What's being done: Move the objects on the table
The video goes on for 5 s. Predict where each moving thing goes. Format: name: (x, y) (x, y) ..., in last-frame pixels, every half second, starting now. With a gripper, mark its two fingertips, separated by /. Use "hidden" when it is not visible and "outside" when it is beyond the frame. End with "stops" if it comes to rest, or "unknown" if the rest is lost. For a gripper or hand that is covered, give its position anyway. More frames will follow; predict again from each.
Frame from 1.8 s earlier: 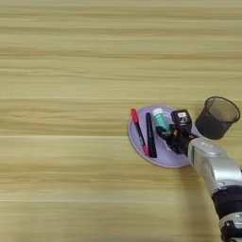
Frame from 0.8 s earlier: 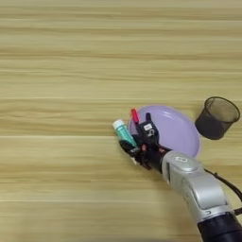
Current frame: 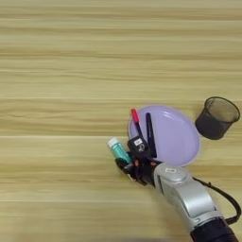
green and white glue stick: (124, 159) (125, 161) (125, 163) (123, 164) (119, 166) (116, 168) stops
black robot gripper: (116, 160)/(129, 153) (117, 162)/(129, 155) (117, 163)/(130, 156) (114, 164)/(133, 153) (109, 165)/(136, 149) (107, 166)/(138, 147) (106, 166)/(137, 146) (105, 167)/(136, 147) (103, 168)/(135, 147) (100, 162)/(133, 141) (116, 139)/(150, 121)

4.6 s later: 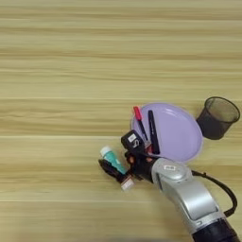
black robot gripper: (99, 160)/(132, 139) (120, 134)/(154, 116) (150, 111)/(184, 98) (175, 104)/(210, 94) (186, 107)/(220, 97) (188, 110)/(222, 99) (187, 112)/(221, 101) (187, 113)/(220, 102) (186, 114)/(219, 103) (186, 115)/(218, 103) (187, 117)/(216, 106)

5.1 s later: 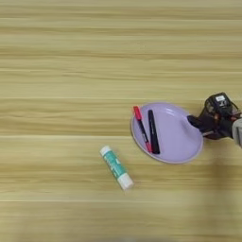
black mesh pen holder: (217, 118) (217, 118) (217, 118) (217, 118) (217, 114) (217, 109) (213, 105) (208, 101) (200, 107) (191, 112) (182, 118)
black robot gripper: (188, 117)/(216, 106) (193, 115)/(211, 109) (195, 116)/(212, 107) (196, 118)/(212, 106) (195, 114)/(212, 102) (195, 110)/(212, 98) (191, 106)/(209, 95) (187, 103)/(205, 92) (179, 108)/(196, 97) (172, 113)/(187, 103) (164, 119)/(178, 109)

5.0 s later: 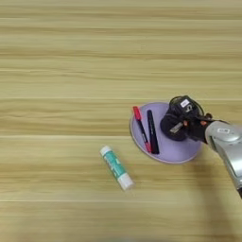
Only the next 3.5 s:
black mesh pen holder: (182, 118) (180, 122) (180, 125) stops
black robot gripper: (164, 119)/(178, 109) (163, 123)/(175, 112) (163, 124)/(175, 114) (160, 126)/(179, 113) (157, 127)/(182, 110) (155, 126)/(185, 106) (158, 115)/(189, 98) (172, 91)/(208, 85)

